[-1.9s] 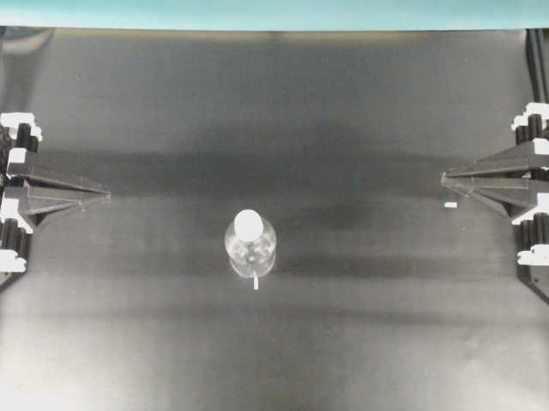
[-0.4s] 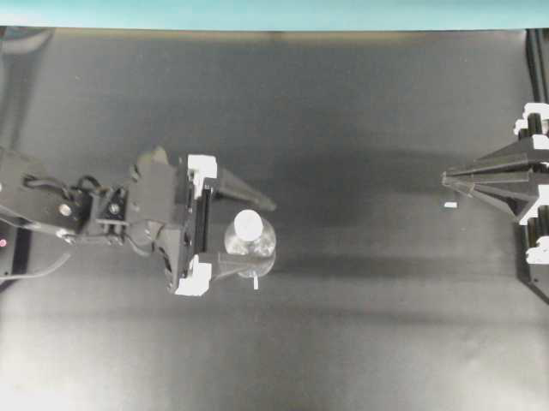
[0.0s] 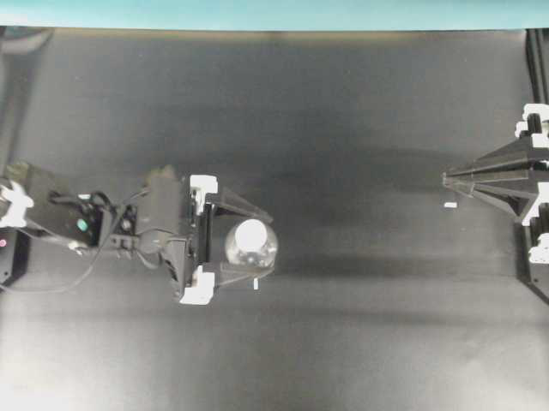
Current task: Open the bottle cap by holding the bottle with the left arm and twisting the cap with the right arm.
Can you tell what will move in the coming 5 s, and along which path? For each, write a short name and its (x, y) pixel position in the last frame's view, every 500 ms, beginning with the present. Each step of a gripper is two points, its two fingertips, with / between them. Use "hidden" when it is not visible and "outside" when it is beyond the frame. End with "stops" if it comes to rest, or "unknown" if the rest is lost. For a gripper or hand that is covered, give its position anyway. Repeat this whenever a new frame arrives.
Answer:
robot's left gripper: (281, 215)/(277, 274) (280, 231)/(276, 286) (269, 233)/(267, 285) (275, 236)/(273, 281) stops
robot's right gripper: (455, 184)/(454, 175) (454, 184)/(453, 176) (453, 186)/(452, 179) (452, 197)/(452, 190) (419, 223)/(426, 205) (325, 252)/(362, 212) (241, 234)/(284, 193) (230, 251)/(270, 208) (237, 246)/(270, 210) (246, 243)/(264, 217) (257, 245)/(256, 213)

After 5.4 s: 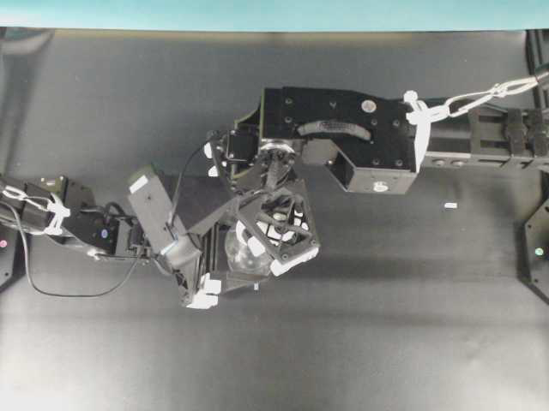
robot's right gripper: (263, 243)/(247, 215) (259, 244)/(243, 216) (267, 258)/(239, 205) (246, 247)/(253, 183) (227, 236)/(266, 186) (231, 252)/(269, 205) (233, 248)/(264, 212) (242, 243)/(260, 216) (255, 244)/(254, 212) (255, 242)/(238, 214) (262, 233)/(235, 213)

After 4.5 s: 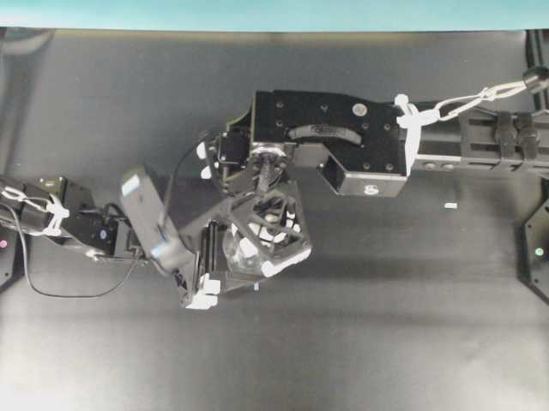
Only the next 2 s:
robot's right gripper: (255, 243)/(239, 214) (262, 234)/(234, 213) (266, 238)/(236, 221) (276, 243)/(223, 211) (276, 268)/(230, 219)

